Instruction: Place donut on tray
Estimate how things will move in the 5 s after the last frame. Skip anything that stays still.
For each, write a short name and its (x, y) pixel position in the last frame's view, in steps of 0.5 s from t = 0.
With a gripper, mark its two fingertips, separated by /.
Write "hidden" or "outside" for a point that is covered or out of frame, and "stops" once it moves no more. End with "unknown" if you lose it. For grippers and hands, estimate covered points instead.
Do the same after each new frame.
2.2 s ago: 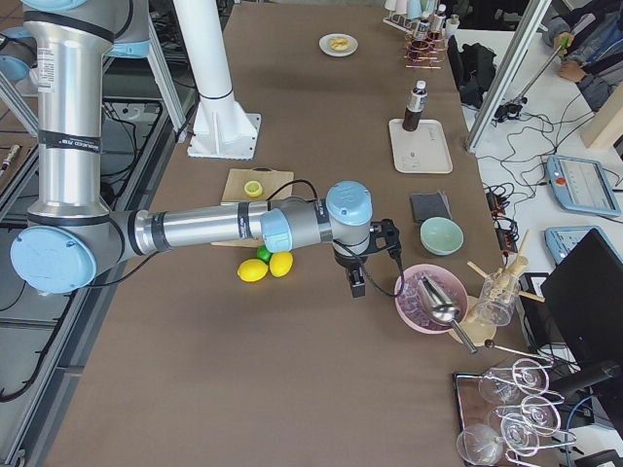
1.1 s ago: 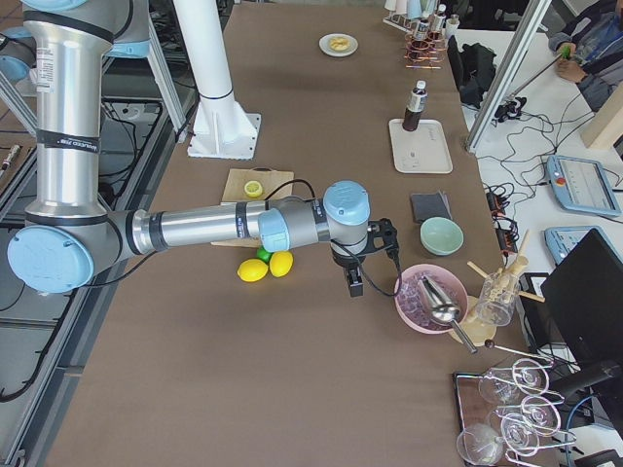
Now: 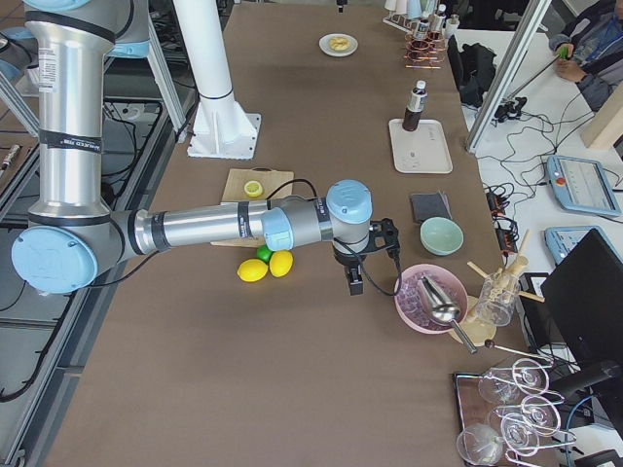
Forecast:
white plate with donut: (338, 45) (338, 45) (338, 44) (338, 44) (339, 44) (343, 46) (348, 53) (352, 72) (356, 91) (357, 100) (356, 101)
robot's left gripper: (342, 5)/(338, 12) (343, 18)/(340, 25) (339, 27)/(336, 34) (338, 33)/(335, 38) (337, 35)/(336, 38) (340, 38)/(339, 39) (347, 40)/(347, 40) (349, 58)/(350, 58) (345, 81)/(345, 81) (339, 91)/(339, 92) (338, 92)/(338, 92)
robot's right gripper: (348, 258)/(354, 289) (347, 256)/(353, 287) (346, 255)/(352, 286) (346, 255)/(352, 286) (346, 254)/(352, 285) (347, 252)/(353, 283) (348, 246)/(354, 276) (354, 205)/(356, 233) (356, 150)/(353, 174) (346, 117)/(341, 139) (340, 107)/(334, 128)

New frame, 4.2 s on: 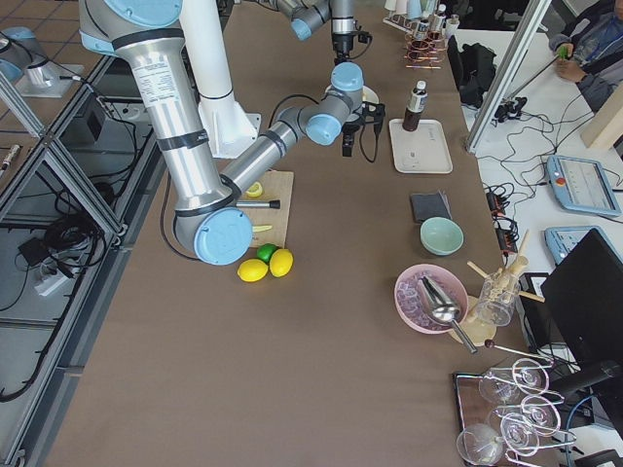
white plate with donut: (357, 99) (356, 100) (355, 101) (354, 102) (351, 99) (358, 104) (372, 113) (394, 126) (420, 139) (424, 145) (425, 147)
robot's left gripper: (341, 88)/(341, 88) (339, 92)/(339, 92) (337, 92)/(338, 92) (337, 91)/(337, 91) (336, 90)/(338, 91) (334, 81)/(342, 85) (338, 72)/(348, 75) (342, 60)/(350, 64) (343, 42)/(345, 48) (347, 23)/(343, 31) (346, 12)/(341, 21)
robot's right gripper: (352, 133)/(349, 156) (342, 111)/(338, 132) (337, 109)/(333, 123) (334, 112)/(332, 115) (332, 109)/(331, 112) (333, 109)/(332, 111) (348, 118)/(347, 119) (376, 130)/(374, 131) (399, 143)/(397, 144) (402, 149)/(400, 150) (402, 148)/(401, 149)

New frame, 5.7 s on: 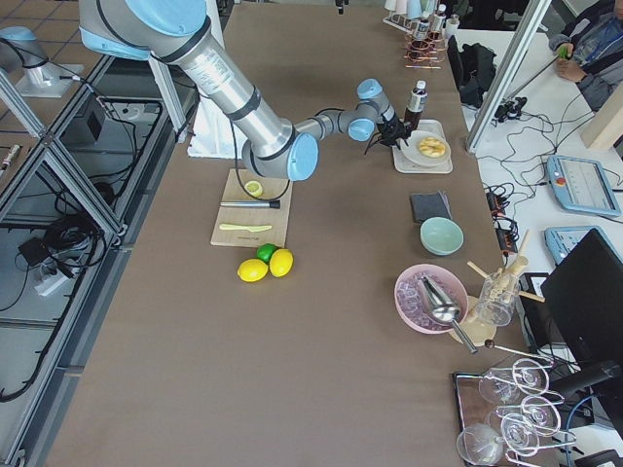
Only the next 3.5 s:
robot's left gripper: (344, 6)/(339, 15) (343, 5)/(338, 14) (342, 4)/(337, 13) outside/(335, 8) outside/(333, 4) stops
robot's right gripper: (406, 146)/(400, 149) (409, 137)/(393, 150) (392, 148)/(381, 165) (372, 190)/(370, 213) (352, 240)/(356, 268) (340, 269)/(345, 299) (334, 281)/(337, 313) (334, 281)/(337, 313)

